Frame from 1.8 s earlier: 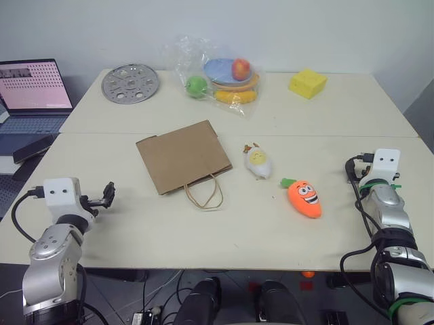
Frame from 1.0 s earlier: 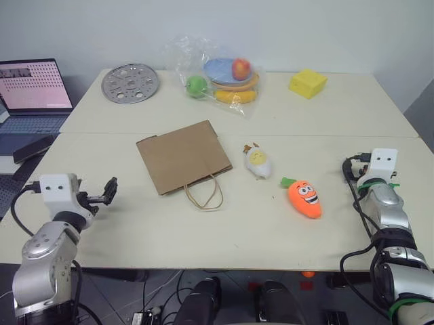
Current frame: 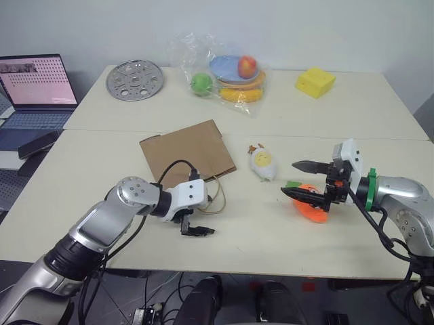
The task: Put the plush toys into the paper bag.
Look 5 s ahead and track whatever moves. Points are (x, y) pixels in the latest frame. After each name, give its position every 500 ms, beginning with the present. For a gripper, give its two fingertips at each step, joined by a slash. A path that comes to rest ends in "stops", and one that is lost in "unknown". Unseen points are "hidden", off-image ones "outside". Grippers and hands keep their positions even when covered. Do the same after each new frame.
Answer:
brown paper bag: (188, 158) (188, 160) (186, 155) (185, 151) (183, 153) (177, 148) (171, 142) (171, 146) stops
orange carrot plush toy: (309, 201) (309, 201) (307, 201) (305, 200) (301, 198) (299, 197) (298, 196) (296, 196) (292, 194) (293, 194) (280, 181)
white and yellow egg plush toy: (262, 162) (262, 162) (262, 162) (260, 162) (256, 161) (254, 160) (253, 160) (252, 160) (248, 160) stops
left gripper: (215, 232)/(211, 200) (214, 221)/(213, 213) (205, 181)/(203, 178) (199, 155)/(198, 152) (195, 136)/(193, 134) (168, 87)/(166, 84) (143, 52)/(141, 48) (165, 92)/(164, 89) (175, 102)/(173, 99) (177, 107)/(176, 103) (178, 109)/(177, 106)
right gripper: (281, 189)/(292, 165) (280, 188)/(292, 164) (275, 189)/(287, 165) (227, 185)/(232, 171) (207, 182)/(211, 175) (202, 181)/(205, 177) (202, 182)/(206, 178) (206, 166)/(213, 159) (250, 173)/(268, 158) (283, 199)/(305, 186) (282, 195)/(295, 186)

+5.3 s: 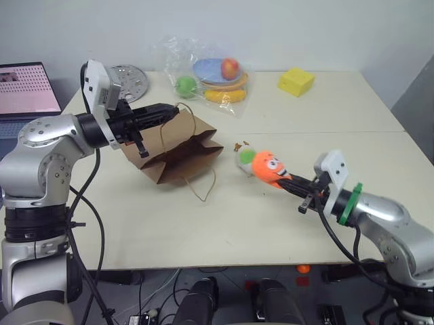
brown paper bag: (171, 147) (172, 148) (172, 150) (178, 154) stops
orange carrot plush toy: (267, 167) (203, 159) (182, 160) (173, 160) (177, 163) (178, 164) stops
white and yellow egg plush toy: (248, 160) (250, 159) (248, 160) (248, 160) (248, 160) (247, 159) (248, 156) (245, 149) (219, 163) (194, 155) (202, 150)
left gripper: (179, 111)/(178, 108) (191, 109)/(190, 106) (198, 110)/(197, 107) (205, 108)/(204, 105) (204, 110)/(203, 106) (202, 111)/(200, 108) (199, 112)/(198, 109) (198, 112)/(197, 109) (198, 109)/(197, 106) (201, 112)/(200, 108) (203, 112)/(202, 109)
right gripper: (277, 181)/(282, 175) (216, 170)/(220, 163) (192, 168)/(197, 160) (177, 161)/(184, 155) (191, 169)/(207, 141) (243, 168)/(261, 152) (248, 170)/(259, 160) (252, 162)/(256, 156) (227, 174)/(231, 166) (197, 163)/(204, 154) (192, 158)/(207, 139)

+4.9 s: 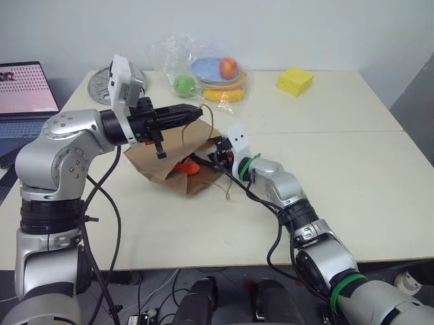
brown paper bag: (176, 155) (178, 155) (178, 156) (184, 152) (196, 151) (205, 165) (205, 159) (217, 154) (221, 156) (227, 155) (228, 155)
orange carrot plush toy: (181, 164) (181, 164) (180, 165) (187, 163) (198, 162) (197, 170) (197, 162) hidden hidden hidden hidden
white and yellow egg plush toy: (201, 149) (203, 154) (201, 157) (206, 149) (213, 140) hidden hidden hidden hidden hidden hidden
left gripper: (203, 112)/(201, 109) (203, 112)/(202, 109) (202, 116)/(201, 113) (200, 111)/(198, 108) (200, 95)/(199, 92) (230, 85)/(229, 82) (235, 81)/(234, 78) (219, 117)/(216, 110) (186, 141)/(171, 118) (186, 167)/(164, 143) (189, 167)/(169, 143)
right gripper: (190, 156)/(207, 139) (199, 167)/(203, 142) (222, 201)/(234, 175) (224, 180)/(231, 166) (224, 153)/(226, 150) (210, 145)/(211, 141) (202, 135)/(203, 131) (211, 149)/(215, 139) (225, 149)/(235, 112) (240, 140)/(244, 101) (244, 140)/(248, 100)

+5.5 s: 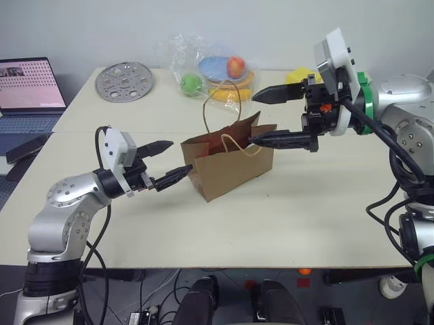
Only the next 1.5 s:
brown paper bag: (229, 156) (229, 156) (231, 158) (241, 155)
left gripper: (193, 167)/(174, 143) (207, 169)/(189, 147) (209, 167)/(197, 156) (212, 157)/(207, 155)
right gripper: (248, 139)/(252, 99) (250, 144)/(252, 103) (248, 142)/(251, 102) (271, 134)/(277, 97)

